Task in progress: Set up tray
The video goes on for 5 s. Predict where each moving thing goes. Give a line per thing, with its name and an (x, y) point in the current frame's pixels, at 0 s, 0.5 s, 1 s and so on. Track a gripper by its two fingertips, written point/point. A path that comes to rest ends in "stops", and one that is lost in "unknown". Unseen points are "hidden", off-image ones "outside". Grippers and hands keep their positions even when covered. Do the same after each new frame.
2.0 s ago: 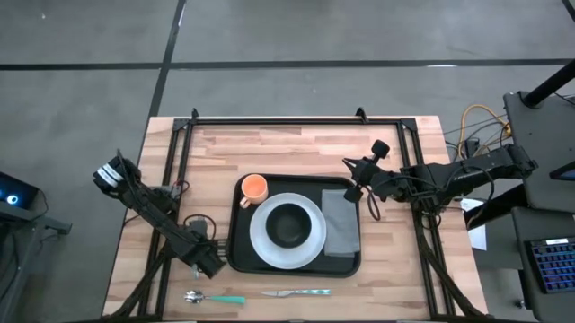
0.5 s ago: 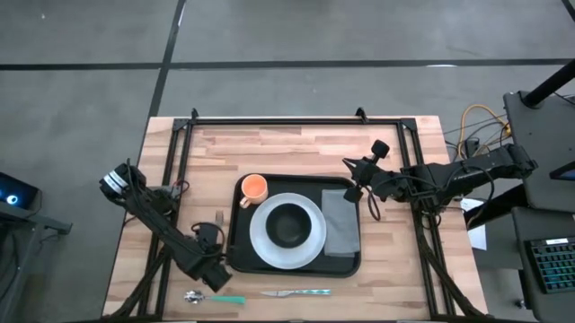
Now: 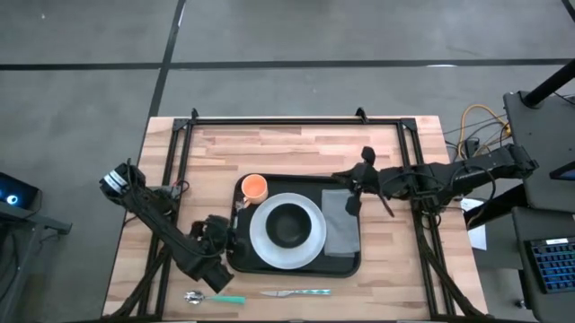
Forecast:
fork with teal handle: (232, 229) (248, 206) (271, 181) (280, 177) (284, 177) (285, 181) (285, 181) (285, 179) (290, 181) stops
robot's left gripper: (235, 228)/(235, 228) (255, 205)/(256, 206) (276, 168)/(277, 169) (285, 169)/(286, 170) (289, 170)/(290, 170) (290, 172)/(291, 173) (290, 173)/(291, 173) (291, 171)/(292, 172) (298, 178)/(298, 179) stops
robot's right gripper: (332, 175)/(332, 175) (327, 200)/(327, 200) (325, 187)/(325, 186) (313, 171)/(316, 165) (305, 167)/(307, 163) (293, 171)/(296, 165) (292, 171)/(293, 168) (294, 170)/(297, 164) (298, 175)/(299, 172) stops

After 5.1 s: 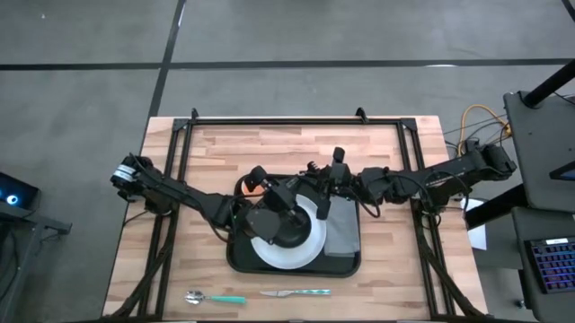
fork with teal handle: (294, 183) (305, 189) (337, 213) (345, 217) (343, 218) (340, 221) (335, 226) (330, 227) stops
robot's left gripper: (297, 175)/(300, 179) (290, 179)/(298, 189) (270, 193)/(278, 206) (263, 201)/(270, 214) stops
robot's right gripper: (299, 174)/(299, 174) (311, 180)/(311, 179) (333, 212)/(333, 212) (342, 213)/(342, 212) (339, 216)/(340, 216) (337, 222)/(337, 222) (331, 226)/(331, 226) (327, 226)/(330, 226) (325, 228)/(328, 229) (328, 213)/(331, 212) (322, 215)/(325, 214)

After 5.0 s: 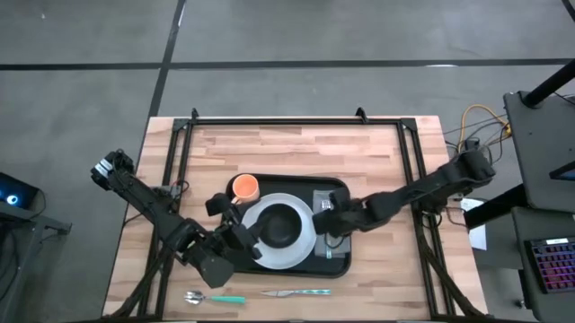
robot's right gripper: (322, 215)/(325, 214) (326, 219)/(330, 218) (324, 221)/(329, 221) (325, 225)/(329, 225) (322, 230)/(326, 230) (326, 220)/(330, 219) (327, 212)/(331, 210) (330, 209)/(334, 209) (327, 210)/(331, 209) (322, 211)/(325, 211) (311, 211)/(314, 210)

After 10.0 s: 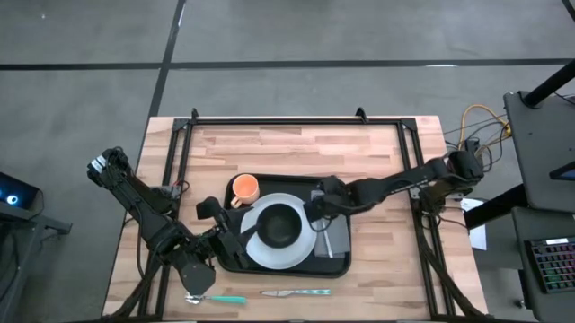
robot's right gripper: (318, 205)/(322, 203) (316, 206)/(321, 205) (319, 219)/(323, 218) (319, 224)/(323, 222) (322, 223)/(322, 223) (333, 213)/(333, 213) (330, 209)/(330, 209) (326, 210)/(329, 209) (321, 212)/(325, 209) (332, 205)/(335, 202) (349, 213)/(349, 213)

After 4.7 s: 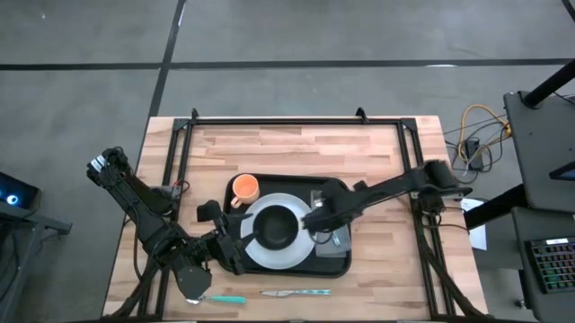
robot's right gripper: (340, 200)/(343, 198) (345, 220)/(345, 220) (339, 234)/(339, 234) (338, 243)/(338, 243) (334, 243)/(334, 243) (330, 243)/(330, 243) (336, 235)/(336, 234) (326, 293)/(326, 287) (306, 298)/(306, 286) (301, 304)/(301, 292) (299, 302)/(299, 294)

